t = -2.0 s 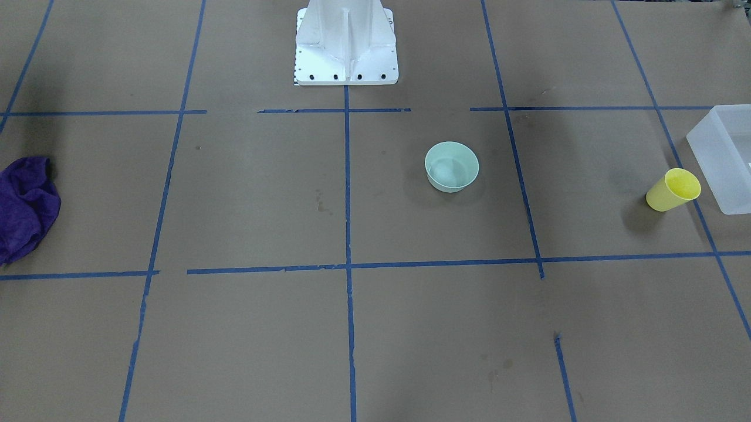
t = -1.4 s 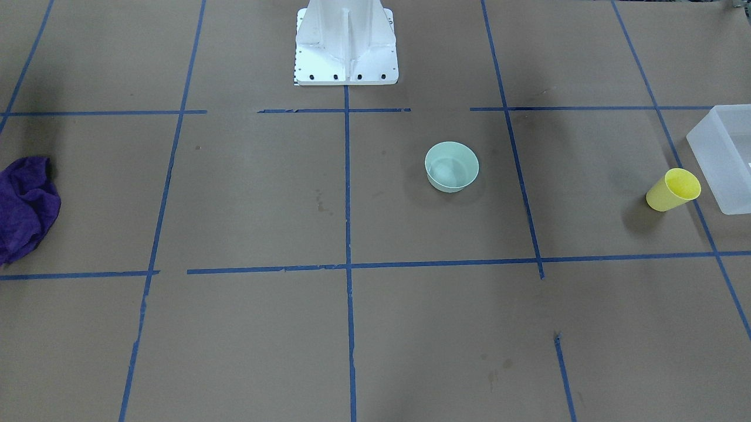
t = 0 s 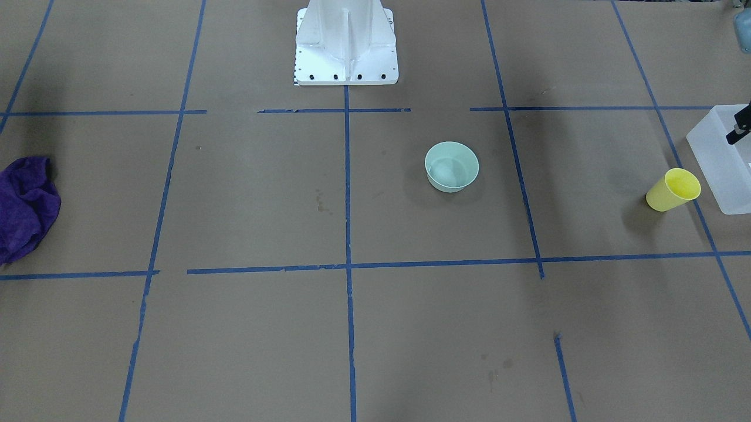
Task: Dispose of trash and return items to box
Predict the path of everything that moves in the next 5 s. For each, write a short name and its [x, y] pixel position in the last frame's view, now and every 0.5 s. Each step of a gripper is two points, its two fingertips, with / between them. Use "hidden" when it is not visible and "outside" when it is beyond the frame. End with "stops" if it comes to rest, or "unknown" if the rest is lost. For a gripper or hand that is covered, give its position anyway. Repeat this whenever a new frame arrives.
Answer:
yellow cup: [674, 190] [674, 190] [674, 190] [674, 190] [681, 184] [689, 178] hidden hidden hidden hidden [745, 163]
robot's left gripper: outside/[729, 141] [747, 180]/[704, 175] [727, 185]/[686, 180] [713, 191]/[677, 187] [683, 192]/[668, 189] [674, 193]/[672, 193] outside outside outside outside outside

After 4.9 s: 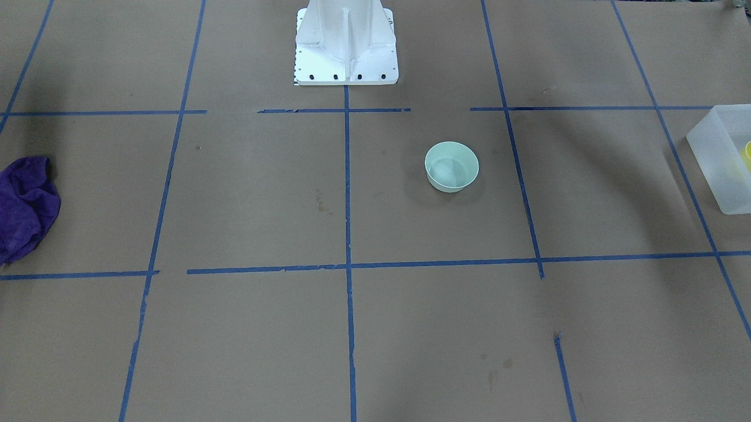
robot's left gripper: outside outside outside outside outside outside outside [695, 181]/[657, 174] [598, 180]/[552, 173] [541, 171]/[499, 167] [500, 168]/[462, 166]
robot's right gripper: outside outside outside [19, 196]/outside [32, 193]/outside [18, 195]/[11, 196] outside outside outside outside outside

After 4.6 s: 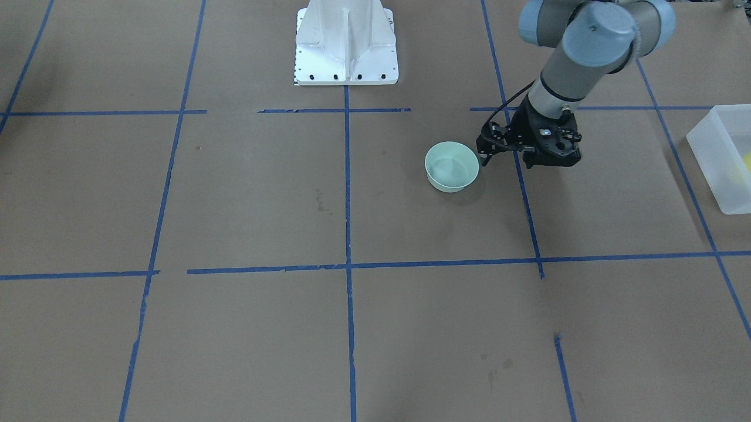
mint green bowl: [452, 166] [452, 166] [451, 166] [448, 166] [477, 173] hidden hidden hidden hidden hidden hidden
robot's left gripper: [525, 166]/[484, 163] [495, 169]/[458, 167] [486, 167]/[452, 166] [472, 168]/[463, 168] [490, 173]/[489, 173] [618, 178]/[616, 178] outside outside outside outside outside

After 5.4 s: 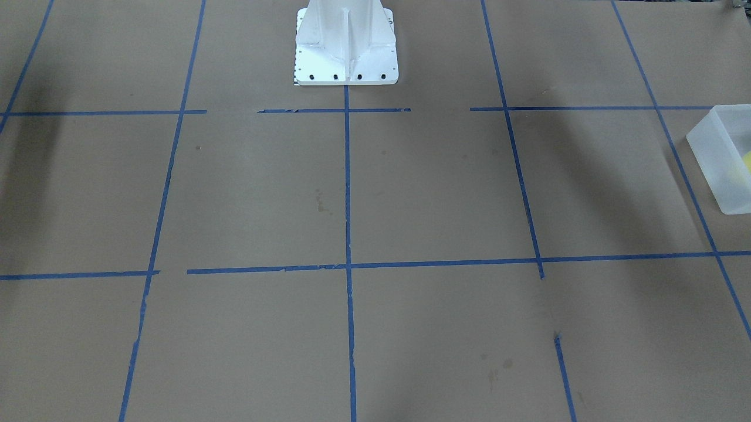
robot's left gripper: outside outside [746, 149]/[714, 145] [735, 137]/[693, 130] [744, 135]/[703, 129] outside outside/[745, 124] outside/[733, 114] outside/[734, 110] outside/[735, 113] outside/[738, 118]

